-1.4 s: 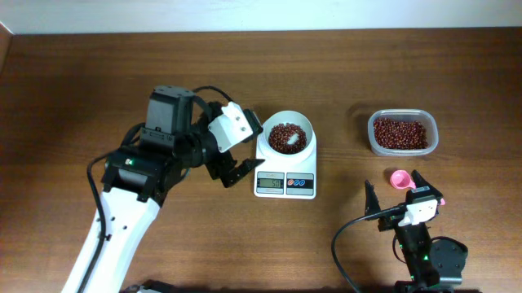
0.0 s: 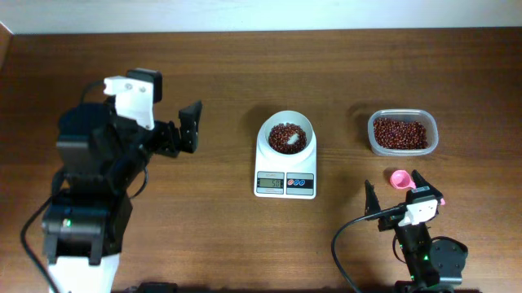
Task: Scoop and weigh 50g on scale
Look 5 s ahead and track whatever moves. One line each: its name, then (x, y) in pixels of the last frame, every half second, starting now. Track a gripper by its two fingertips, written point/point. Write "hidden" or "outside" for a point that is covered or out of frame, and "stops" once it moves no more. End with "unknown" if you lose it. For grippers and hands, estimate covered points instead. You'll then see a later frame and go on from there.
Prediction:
robot's left gripper: (149, 94)/(199, 104) (129, 116)/(183, 122) (108, 153)/(169, 163) (107, 168)/(167, 175) (88, 166)/(151, 167) (86, 167)/(149, 167) (93, 174)/(153, 173) (85, 221)/(147, 219) (99, 220)/(156, 217) (108, 198)/(159, 193) (117, 202)/(143, 180)

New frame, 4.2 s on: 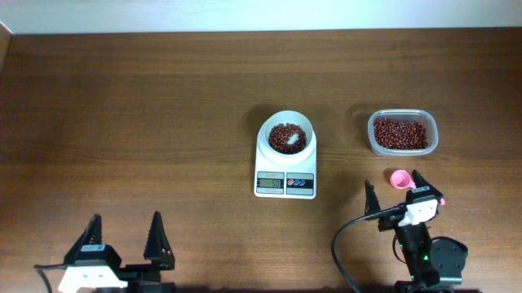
robot's left gripper: (100, 214)/(157, 211) (115, 200)/(151, 183) (116, 202)/(142, 180) (125, 200)/(150, 177) (117, 206)/(141, 179) (120, 199)/(142, 174) (124, 190)/(160, 172) (143, 177)/(187, 179) (151, 176)/(195, 180) stops

